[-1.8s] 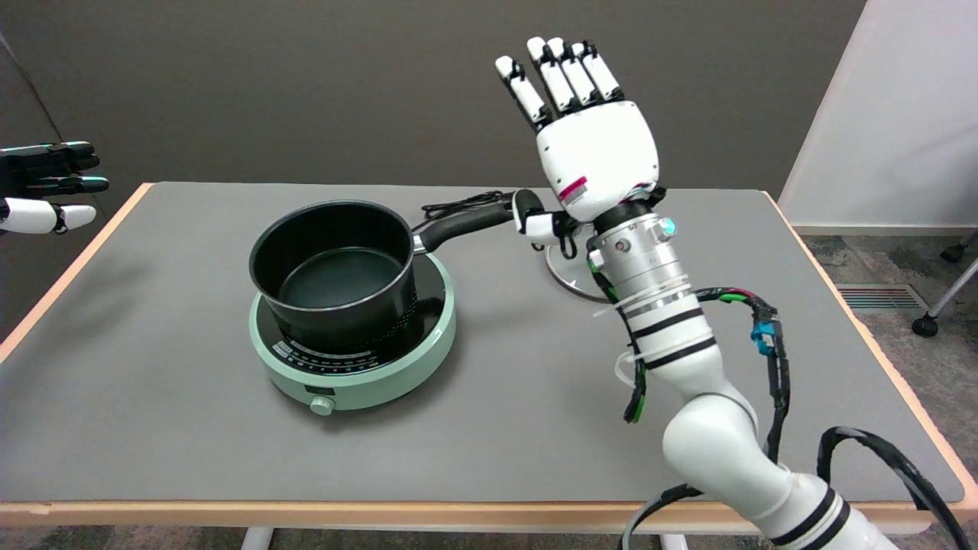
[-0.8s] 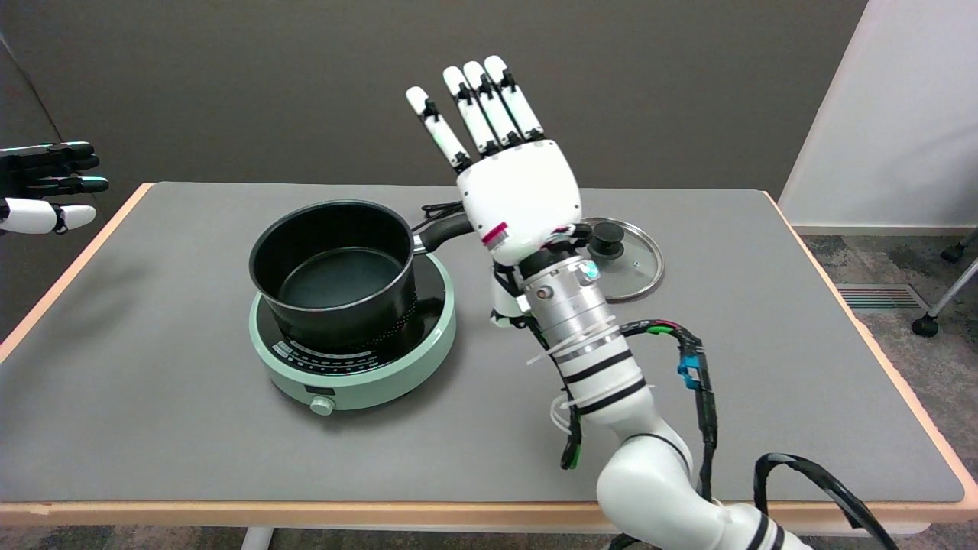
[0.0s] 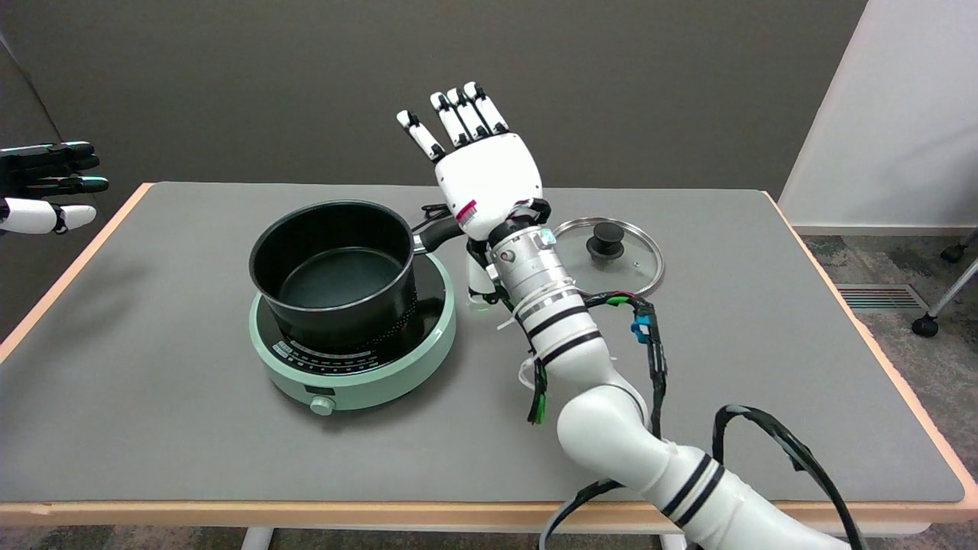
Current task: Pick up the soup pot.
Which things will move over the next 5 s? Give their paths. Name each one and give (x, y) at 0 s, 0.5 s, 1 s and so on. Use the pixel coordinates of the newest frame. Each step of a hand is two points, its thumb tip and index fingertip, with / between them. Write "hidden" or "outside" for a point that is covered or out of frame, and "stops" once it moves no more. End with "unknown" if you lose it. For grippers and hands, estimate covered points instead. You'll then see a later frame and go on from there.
right robot hand: (478, 278)/(403, 116) (486, 281)/(425, 119) (482, 282)/(432, 126) (471, 283)/(428, 137) (460, 284)/(425, 148) (457, 287)/(428, 160) (456, 290)/(429, 174) (458, 287)/(436, 185) (463, 269)/(440, 192) (465, 261)/(443, 198) (467, 252)/(445, 204)

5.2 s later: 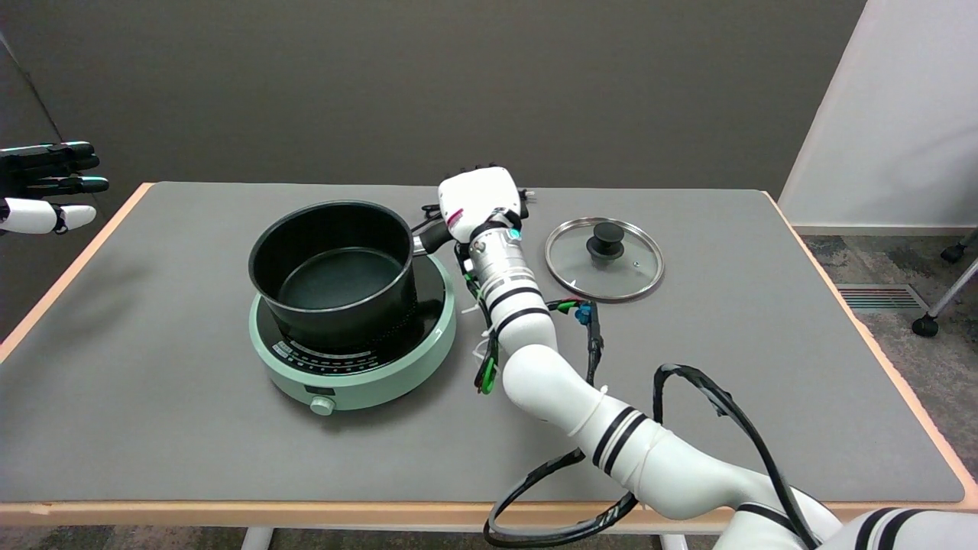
black soup pot: (339, 273) (339, 273) (339, 273) (341, 272) (346, 265) (354, 248) (363, 232) (383, 216) (435, 197) (510, 191) (555, 208)
right robot hand: (468, 249)/(446, 206) (469, 246)/(451, 211) (471, 246)/(454, 214) (472, 249)/(458, 222) (475, 246)/(464, 224) (481, 233)/(474, 214) (488, 221)/(483, 204) (505, 210)/(503, 197) (550, 197)/(553, 189) (618, 197)/(626, 191) (660, 214)/(668, 208)

